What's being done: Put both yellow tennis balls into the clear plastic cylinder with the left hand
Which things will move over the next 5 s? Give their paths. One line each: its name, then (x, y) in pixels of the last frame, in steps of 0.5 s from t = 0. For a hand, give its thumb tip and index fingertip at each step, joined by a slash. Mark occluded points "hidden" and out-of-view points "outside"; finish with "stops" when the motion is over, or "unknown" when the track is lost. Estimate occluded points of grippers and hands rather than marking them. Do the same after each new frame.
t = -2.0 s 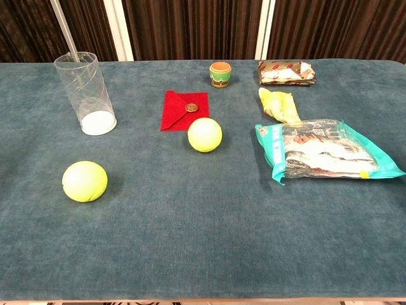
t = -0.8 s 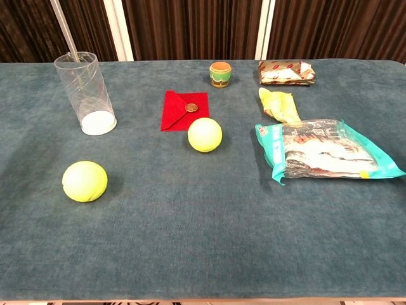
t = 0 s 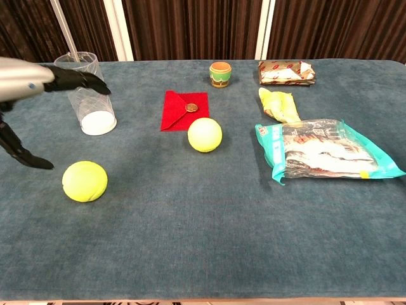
yellow tennis ball: (85, 182) (85, 182) (85, 182) (83, 173) (83, 121) (82, 19) (59, 8) (64, 32) (83, 77) (97, 112) (98, 112)
left five-fingered robot hand: (52, 166)/(109, 93) (80, 215)/(137, 157) (81, 217)/(128, 171) (82, 198)/(111, 170) (88, 146)/(110, 120) (93, 46)/(111, 17) (70, 30)/(83, 7) (74, 50)/(86, 27) (82, 58)/(93, 29) (95, 56)/(109, 21) (143, 79)/(170, 36)

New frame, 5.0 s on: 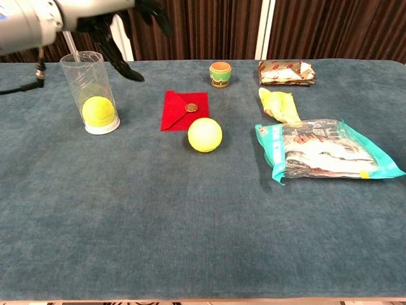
yellow tennis ball: (205, 135) (205, 135) (205, 135) (202, 133) (185, 115) (159, 54) (78, 4) (70, 25) (72, 42) (85, 78) (89, 85)
left five-fingered robot hand: (143, 79)/(170, 36) (178, 131)/(207, 86) (195, 158)/(222, 118) (211, 147)/(224, 129) (198, 128)/(205, 115) (173, 68)/(180, 52) (93, 13)/(101, 1) (86, 39)/(93, 23) (87, 57)/(94, 42) (84, 56)/(97, 29) outside

